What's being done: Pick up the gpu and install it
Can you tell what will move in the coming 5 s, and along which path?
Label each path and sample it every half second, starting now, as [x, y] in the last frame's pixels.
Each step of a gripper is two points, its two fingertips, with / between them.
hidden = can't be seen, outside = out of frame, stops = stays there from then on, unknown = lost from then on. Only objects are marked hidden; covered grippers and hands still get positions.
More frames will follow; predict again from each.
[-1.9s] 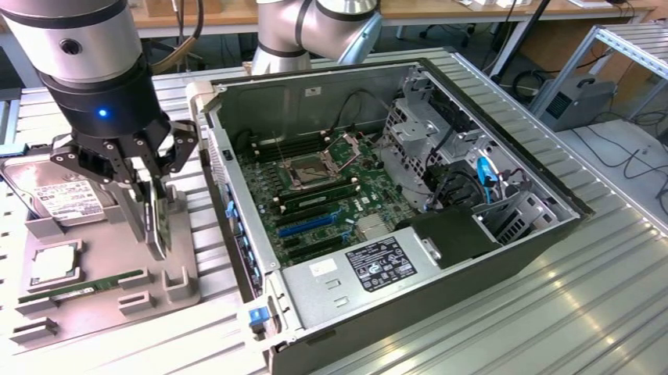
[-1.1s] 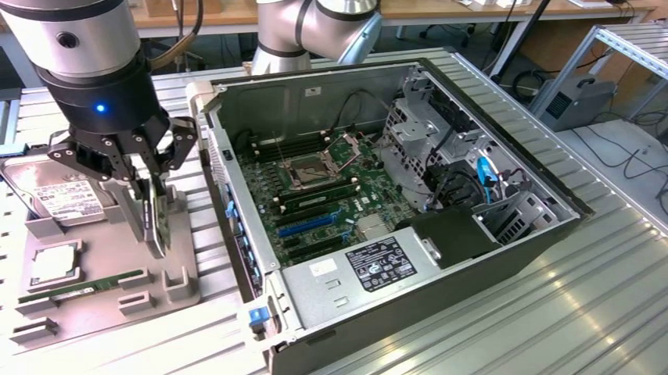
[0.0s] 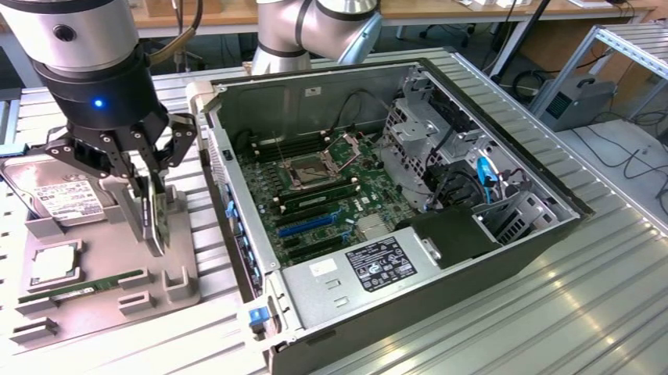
graphics card: [156, 217] [156, 215] [155, 214] [154, 213] [154, 212] [153, 210] [152, 209] [151, 207] stops
gripper: [159, 187]/[143, 190] [158, 186]/[143, 188] [158, 184]/[142, 187] [157, 183]/[142, 185] [157, 181]/[141, 184] [156, 179]/[140, 182] [155, 177]/[139, 180] [155, 175]/[138, 178] [154, 174]/[138, 177] stops

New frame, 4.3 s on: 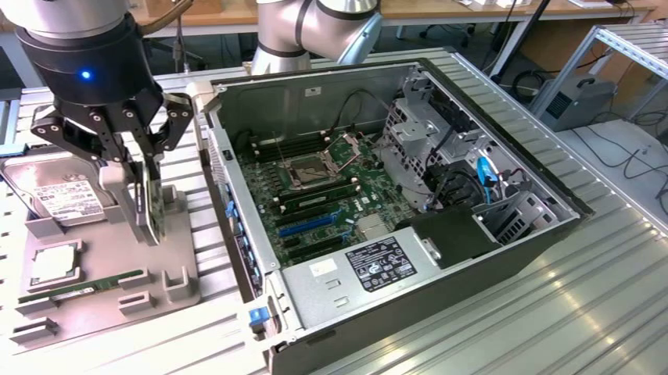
graphics card: [150, 205] [150, 203] [149, 202] [148, 199] [147, 197] [146, 195] [146, 193] [145, 191] [144, 189] [142, 183] [139, 177]
gripper: [154, 173]/[137, 176] [153, 171]/[137, 174] [152, 169]/[136, 172] [152, 167]/[135, 170] [151, 164]/[134, 167] [150, 162]/[133, 164] [149, 159]/[132, 162] [148, 157]/[131, 160] [147, 155]/[130, 158] [146, 150]/[128, 153] [143, 142]/[125, 145]

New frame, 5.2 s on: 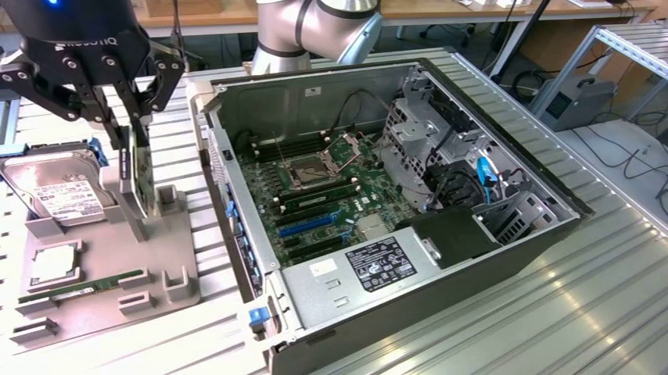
graphics card: [138, 174] [136, 171] [135, 169] [135, 166] [134, 163] [133, 160] [132, 158] [131, 155] [129, 152] stops
gripper: [142, 140]/[123, 142] [141, 137]/[122, 139] [140, 134]/[121, 137] [139, 131]/[120, 133] [138, 128]/[118, 130] [136, 125]/[117, 127] [135, 122]/[116, 124] [134, 118]/[114, 121] [133, 115]/[113, 117] stops

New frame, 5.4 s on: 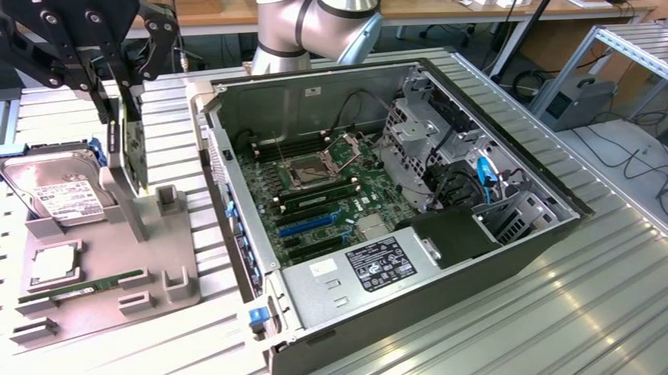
graphics card: [128, 150] [132, 151] [135, 152] [138, 152] [142, 151] [146, 151] [150, 151] [154, 150] [158, 148] [162, 148] [166, 147]
gripper: [133, 114]/[113, 117] [136, 116]/[116, 118] [139, 116]/[119, 118] [142, 116]/[122, 118] [146, 115]/[126, 118] [149, 115]/[130, 117] [153, 114]/[134, 117] [157, 114]/[138, 116] [161, 113]/[142, 115] [164, 113]/[145, 115] [169, 112]/[150, 114]

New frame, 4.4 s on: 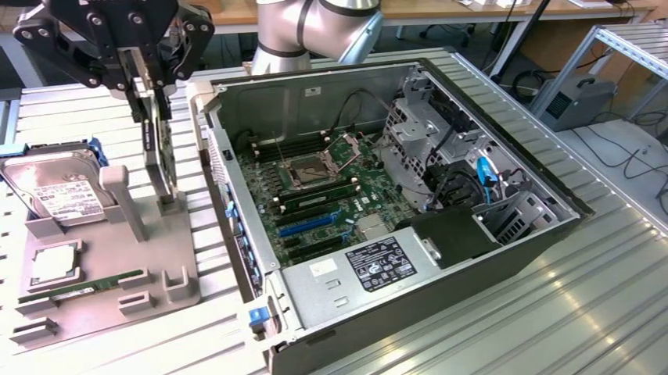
graphics card: [161, 148] [165, 147] [169, 147] [172, 146] [175, 145] [177, 145] [179, 144] [182, 143] [185, 143] [189, 142] [192, 142]
gripper: [164, 113]/[145, 115] [168, 112]/[149, 115] [172, 112]/[153, 114] [175, 111]/[156, 114] [177, 111]/[159, 113] [180, 111]/[161, 113] [182, 110]/[163, 112] [185, 110]/[166, 112] [188, 110]/[170, 112] [191, 109]/[173, 111] [195, 109]/[177, 111]

